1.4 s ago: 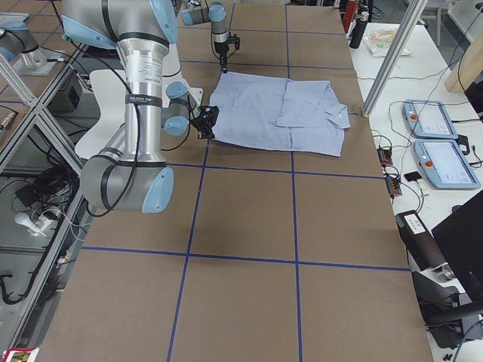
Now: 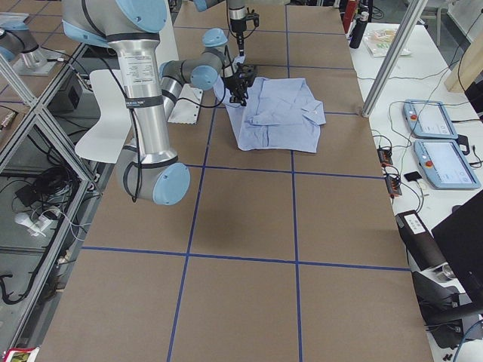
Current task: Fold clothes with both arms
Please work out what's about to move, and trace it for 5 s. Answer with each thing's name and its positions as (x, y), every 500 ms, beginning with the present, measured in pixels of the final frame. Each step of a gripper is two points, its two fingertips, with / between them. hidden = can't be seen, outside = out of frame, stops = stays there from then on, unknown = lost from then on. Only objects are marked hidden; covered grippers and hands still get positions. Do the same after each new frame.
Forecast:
light blue shirt: (274, 112) (279, 113) (284, 114) stops
robot's left gripper: (243, 57)/(243, 57) (269, 53)/(269, 53) (286, 52)/(286, 52) (297, 71)/(297, 71) (300, 76)/(300, 76) (300, 67)/(300, 71) (281, 64)/(278, 70) (265, 74)/(262, 80) (262, 78)/(260, 83) stops
robot's right gripper: (246, 105)/(245, 105) (279, 109)/(279, 109) (294, 111)/(294, 111) (304, 136)/(304, 136) (305, 141)/(305, 142) (307, 130)/(306, 137) (309, 125)/(308, 140) stops

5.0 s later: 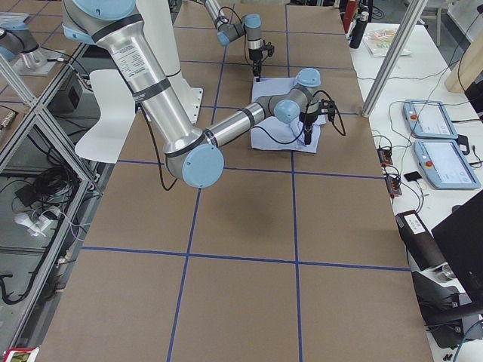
light blue shirt: (287, 114) (287, 110) (288, 106) (288, 101) (294, 100) stops
robot's left gripper: (259, 81)/(258, 84) (258, 81)/(258, 81) (270, 72)/(270, 72) (303, 68)/(303, 69) (323, 70)/(323, 70) (317, 62)/(316, 69) (313, 60)/(312, 69) stops
robot's right gripper: (308, 128)/(307, 144) (308, 128)/(307, 144) (308, 128)/(307, 144) (308, 127)/(307, 143) (307, 126)/(306, 142) (296, 118)/(292, 132) (282, 116)/(275, 127) (275, 120)/(267, 128) (269, 124)/(263, 130) (269, 126)/(264, 131) (268, 129)/(266, 131)

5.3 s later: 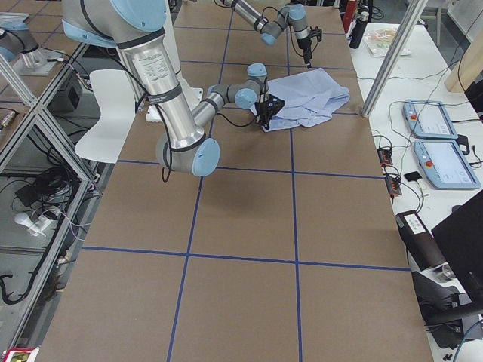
light blue shirt: (295, 100) (295, 100) (295, 100) (295, 100) (295, 100) (295, 100) (295, 99) (294, 99) (290, 100) (286, 101) (282, 102)
robot's left gripper: (310, 61)/(309, 69) (310, 61)/(309, 69) (310, 61)/(309, 69) (310, 61)/(309, 69) (310, 61)/(309, 69) (310, 61)/(309, 69) (310, 61)/(309, 69) (310, 61)/(308, 69) (300, 61)/(300, 67) (268, 68)/(267, 71) (244, 73)/(245, 76)
robot's right gripper: (267, 128)/(267, 128) (265, 122)/(265, 122) (266, 124)/(266, 124) (273, 122)/(267, 130) (272, 125)/(267, 131) (272, 127)/(266, 133) (269, 128)/(267, 131) (265, 120)/(264, 120) (244, 108)/(243, 108) (238, 106)/(238, 107) (238, 107)/(238, 107)

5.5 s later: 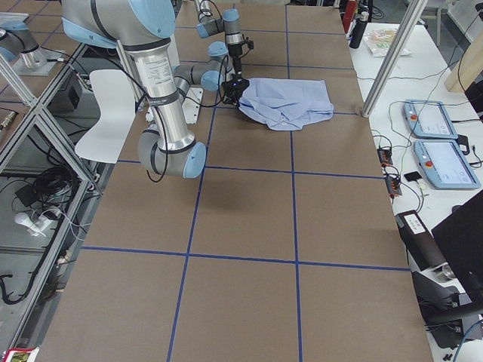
light blue shirt: (282, 102) (282, 102) (282, 102) (282, 102) (282, 102) (278, 104) (272, 106) (266, 109) (266, 110) (274, 111) (282, 111)
robot's left gripper: (238, 77)/(240, 81) (232, 80)/(234, 84) (231, 83)/(232, 86) (231, 85)/(231, 86) (231, 86)/(231, 86) (230, 83)/(230, 83) (221, 70)/(221, 70) (230, 66)/(230, 66) (266, 70)/(266, 70) (289, 85)/(289, 85) (299, 90)/(299, 90)
robot's right gripper: (238, 106)/(238, 107) (238, 106)/(238, 106) (238, 106)/(238, 106) (239, 105)/(238, 106) (239, 106)/(238, 106) (232, 103)/(231, 103) (217, 91)/(216, 91) (229, 92)/(229, 92) (260, 95)/(260, 95) (285, 110)/(284, 111) (295, 125)/(295, 125)

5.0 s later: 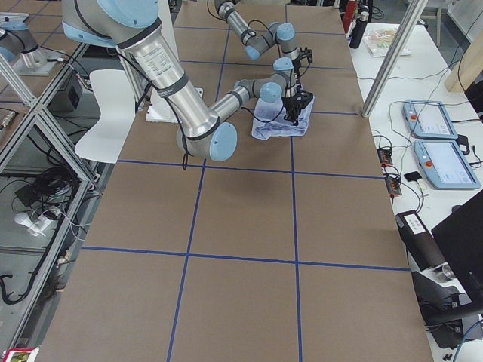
robot's left gripper: (299, 90)/(299, 90) (302, 80)/(302, 84) (295, 48)/(291, 55) (296, 15)/(289, 24) outside/(278, 5) outside outside stops
robot's right gripper: (296, 125)/(296, 126) (304, 120)/(301, 125) (312, 116)/(310, 129) (307, 154)/(313, 171) (275, 203)/(282, 225) (248, 223)/(251, 248) (246, 222)/(246, 247) (247, 220)/(247, 245) (247, 220)/(247, 245) (248, 219)/(248, 244) (249, 216)/(249, 241)

